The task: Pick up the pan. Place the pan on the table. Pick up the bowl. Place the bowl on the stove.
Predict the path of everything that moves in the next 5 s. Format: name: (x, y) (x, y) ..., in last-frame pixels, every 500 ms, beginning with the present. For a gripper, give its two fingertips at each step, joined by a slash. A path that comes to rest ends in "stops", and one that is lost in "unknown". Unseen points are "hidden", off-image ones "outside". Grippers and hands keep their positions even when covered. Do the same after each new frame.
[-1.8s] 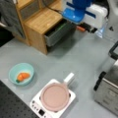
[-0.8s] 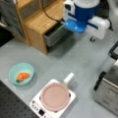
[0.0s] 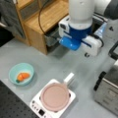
pink pan with white handle: (56, 95) (56, 95) (56, 95) (56, 95) (56, 95) (56, 95) (56, 95) (56, 95) (57, 92) (58, 86) (59, 81)
robot gripper: (86, 56)/(72, 49) (80, 65)/(66, 56) (77, 69)/(64, 60) (77, 73)/(64, 65) (78, 79)/(65, 70) (77, 85)/(64, 76) (76, 86)/(64, 77) (74, 84)/(66, 78) (73, 79)/(67, 76) (73, 74)/(68, 70) (73, 68)/(68, 65)

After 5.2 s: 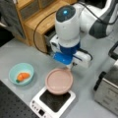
pink pan with white handle: (60, 79) (67, 63) (77, 51) (79, 51) (76, 55) (76, 60) (75, 61) (75, 62) stops
robot gripper: (73, 65)/(68, 62) (80, 51)/(75, 48) (89, 41)/(84, 39) (90, 41)/(86, 39) (88, 45)/(84, 43) (88, 50)/(83, 48) (87, 52)/(82, 49) (89, 53)/(80, 49) (91, 53)/(78, 47) (91, 51)/(78, 45) (90, 50)/(76, 43)

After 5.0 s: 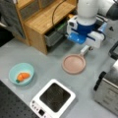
robot gripper: (90, 50)/(76, 43) (90, 47)/(75, 40) (86, 45)/(71, 38) (77, 44)/(62, 36) (63, 41)/(48, 32) (45, 41)/(31, 33) (28, 49)/(15, 41) (27, 57)/(15, 48) (26, 64)/(14, 56) (25, 72)/(14, 63) (23, 70)/(16, 65)

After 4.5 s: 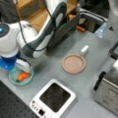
teal bowl: (21, 74) (21, 74) (21, 74) (22, 74) (25, 73) (29, 71) (32, 71) (32, 73) (32, 75) (34, 81) (39, 88)
orange toy carrot: (23, 77) (23, 77) (23, 77) (25, 75) (30, 71) (34, 70) (38, 70) (39, 73) (39, 75) (41, 81) (46, 90)
robot gripper: (25, 72)/(14, 63) (23, 70)/(16, 65) (21, 69)/(17, 66) (20, 67)/(19, 66) (21, 66)/(20, 65) (25, 65)/(24, 63) (28, 64)/(27, 63) (28, 66)/(26, 64) (28, 67)/(26, 65) (29, 73)/(28, 71) (33, 80)/(32, 79)

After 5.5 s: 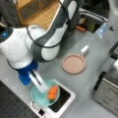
teal bowl: (45, 93) (49, 93) (54, 94) stops
orange toy carrot: (52, 94) (56, 94) (61, 94) stops
robot gripper: (40, 84)/(39, 83) (44, 85)/(43, 84) (49, 86)/(48, 84) (53, 90)/(44, 80) (55, 90)/(44, 77) (56, 86)/(44, 74) (57, 83)/(45, 70) (69, 72)/(57, 60) (80, 60)/(68, 49) (87, 53)/(74, 44) (91, 50)/(78, 42)

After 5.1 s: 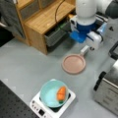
pink pan with white handle: (75, 62) (75, 62) (75, 62) (75, 62) (75, 62) (75, 62) (75, 62) (75, 62) (75, 62) (75, 62) (71, 60)
robot gripper: (92, 50)/(79, 41) (92, 50)/(79, 42) (92, 50)/(79, 42) (92, 50)/(79, 42) (92, 50)/(79, 42) (92, 52)/(79, 44) (91, 53)/(79, 46) (89, 54)/(77, 47) (88, 54)/(77, 48) (86, 53)/(78, 48) (84, 52)/(80, 50)

